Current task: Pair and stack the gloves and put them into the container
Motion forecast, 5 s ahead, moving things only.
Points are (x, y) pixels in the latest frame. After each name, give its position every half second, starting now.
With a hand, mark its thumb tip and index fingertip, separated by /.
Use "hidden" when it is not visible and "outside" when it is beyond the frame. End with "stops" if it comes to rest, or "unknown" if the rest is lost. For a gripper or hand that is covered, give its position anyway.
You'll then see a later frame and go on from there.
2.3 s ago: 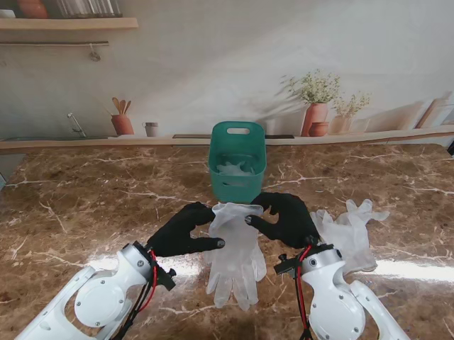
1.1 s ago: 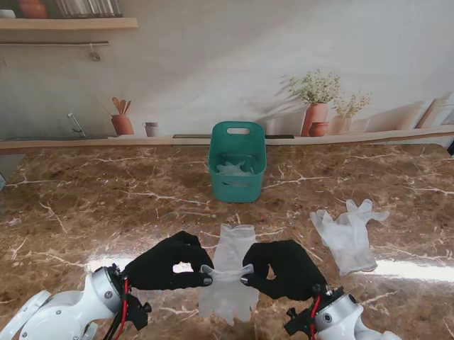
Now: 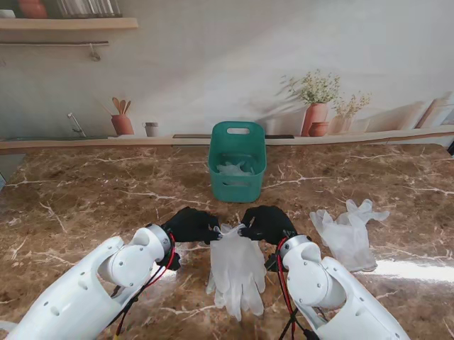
translucent disposable glove: (237, 271) (236, 267) (236, 267) (236, 268) (234, 261) (234, 256) (236, 258) (236, 265) stops
translucent disposable glove: (236, 266) (236, 266) (236, 266) (236, 266) (235, 261) (234, 257) (236, 260) (236, 266) stops
left black-gloved robot hand: (221, 236)/(219, 228) (217, 232)/(217, 221) (210, 233)/(213, 215) (200, 235)/(202, 213) (196, 232)/(198, 211) (194, 230)/(196, 209) (195, 230)/(197, 208) (197, 230)/(199, 207) (192, 228)/(194, 205) (188, 227)/(190, 204) (187, 228)/(188, 204)
right black-gloved robot hand: (239, 232)/(243, 223) (243, 233)/(246, 221) (244, 234)/(248, 214) (237, 237)/(241, 211) (234, 230)/(232, 213) (236, 231)/(231, 219) (248, 248)/(241, 238) (251, 262)/(241, 255) (245, 251)/(232, 248) (235, 256)/(209, 253) (232, 260)/(200, 254)

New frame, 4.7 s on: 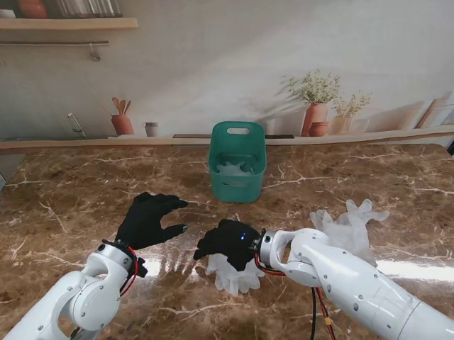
translucent disposable glove: (236, 267) (238, 266) (240, 261) (245, 256) (242, 263) (241, 255) (236, 216) (235, 164) (232, 156) (228, 148) (229, 152)
translucent disposable glove: (236, 268) (238, 267) (240, 263) (245, 259) (242, 265) (241, 256) (236, 217) (235, 165) (232, 157) (228, 149) (230, 154)
right black-gloved robot hand: (230, 261)/(195, 257) (234, 259)/(204, 251) (238, 252)/(222, 247) (253, 249)/(240, 244) (254, 266)/(240, 257) (255, 257)/(241, 251) (253, 215)/(238, 211) (249, 164)/(236, 157) (242, 155)/(226, 147) (239, 154)/(223, 140) (243, 156)/(229, 139)

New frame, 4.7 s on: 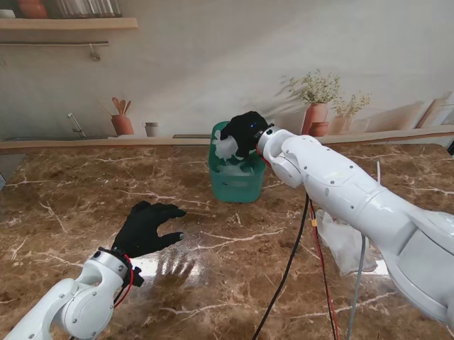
translucent disposable glove: (227, 145) (231, 157) (235, 168) stops
translucent disposable glove: (227, 147) (231, 159) (236, 170) stops
translucent disposable glove: (345, 242) (345, 242) (345, 242) (345, 242) (345, 242) (345, 242) (343, 241) (341, 240) (332, 237) (301, 238) (267, 236)
left black-gloved robot hand: (183, 235)/(186, 213) (187, 232)/(188, 210) (192, 229)/(191, 206) (197, 225)/(197, 202) (202, 225)/(203, 201) (209, 225)/(210, 201) (212, 225)/(213, 201) (213, 225)/(214, 201) (212, 224)/(213, 200) (211, 228)/(214, 202) (219, 242)/(224, 209)
right black-gloved robot hand: (238, 153)/(221, 137) (247, 158)/(235, 140) (258, 166)/(250, 144) (299, 204)/(295, 181) (335, 241)/(332, 217) (361, 276)/(358, 252) (359, 279)/(356, 253) (354, 268)/(354, 250) (338, 254)/(337, 239) (300, 225)/(298, 219) (270, 219)/(269, 212)

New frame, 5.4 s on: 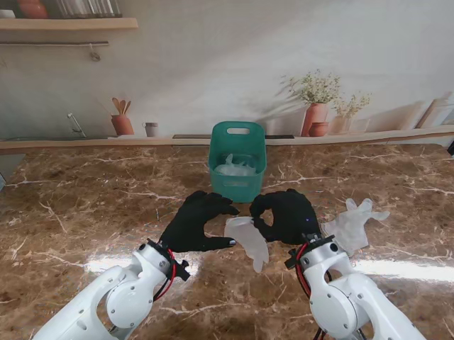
translucent disposable glove: (250, 239) (237, 245) (229, 251) (229, 269) (227, 295) (227, 286) (229, 276) (232, 268) stops
left black-gloved robot hand: (235, 242)/(238, 212) (237, 231)/(234, 219) (232, 236)/(226, 221) (219, 257)/(211, 240) (210, 275)/(204, 256) (210, 258)/(205, 242) (214, 246)/(211, 231) (218, 236)/(219, 222) (218, 229)/(220, 212) (216, 226)/(217, 205) (217, 225)/(217, 202)
right black-gloved robot hand: (255, 222)/(253, 215) (251, 229)/(250, 213) (248, 246)/(248, 216) (246, 260)/(251, 242) (235, 275)/(238, 261) (234, 254)/(238, 241) (240, 241)/(244, 227) (249, 232)/(250, 215) (274, 220)/(277, 198) (328, 206)/(335, 182) (362, 209)/(373, 188)

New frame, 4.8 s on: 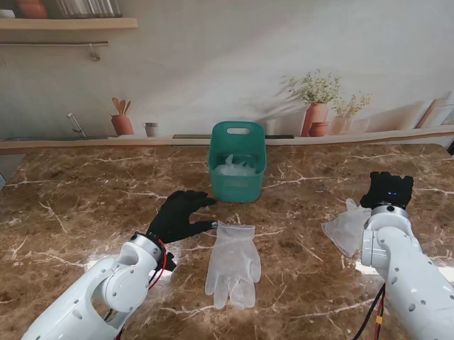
translucent disposable glove: (352, 226) (352, 226) (353, 226) (353, 226) (341, 220) (313, 211) (275, 212) (246, 214) (244, 219) (242, 224) (241, 228)
left black-gloved robot hand: (216, 224)/(216, 202) (217, 226)/(218, 203) (218, 225)/(218, 203) (218, 225)/(219, 203) (217, 222)/(218, 202) (220, 223)/(226, 198) (218, 223)/(230, 195) (217, 223)/(232, 194) (219, 221)/(234, 200) (221, 219)/(236, 207) (223, 219)/(234, 214)
right black-gloved robot hand: (362, 203)/(371, 176) (362, 222)/(375, 208) (357, 227)/(369, 213) (352, 233)/(363, 218) (345, 219)/(349, 206) (318, 206)/(321, 195) (283, 204)/(286, 193) (256, 206)/(258, 194) (253, 210)/(256, 198) (251, 214)/(254, 202) (249, 218)/(252, 206)

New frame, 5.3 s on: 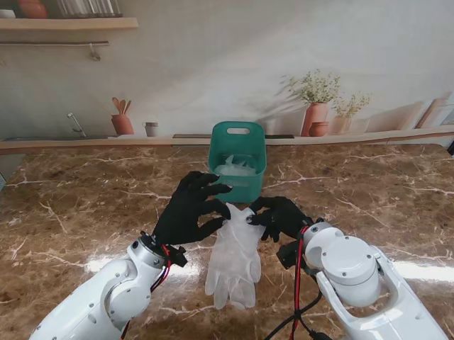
translucent disposable glove: (240, 230) (240, 240) (238, 241) (237, 241) (234, 242) (233, 242) (241, 244) (258, 246) (250, 245) (241, 242) (237, 245)
left black-gloved robot hand: (225, 220)/(230, 217) (232, 216)/(234, 210) (233, 214)/(235, 209) (233, 214)/(235, 208) (233, 215)/(234, 209) (236, 214)/(237, 208) (235, 215)/(236, 207) (225, 220)/(226, 208) (242, 241)/(242, 216) (242, 227)/(231, 218) (240, 230)/(229, 220)
right black-gloved robot hand: (248, 220)/(250, 208) (257, 226)/(254, 220) (273, 219)/(270, 209) (282, 213)/(272, 200) (266, 225)/(248, 227) (250, 244)/(240, 244) (250, 240)/(246, 236) (253, 227)/(258, 219) (243, 228)/(249, 211) (249, 229)/(254, 180) (251, 237)/(256, 221)

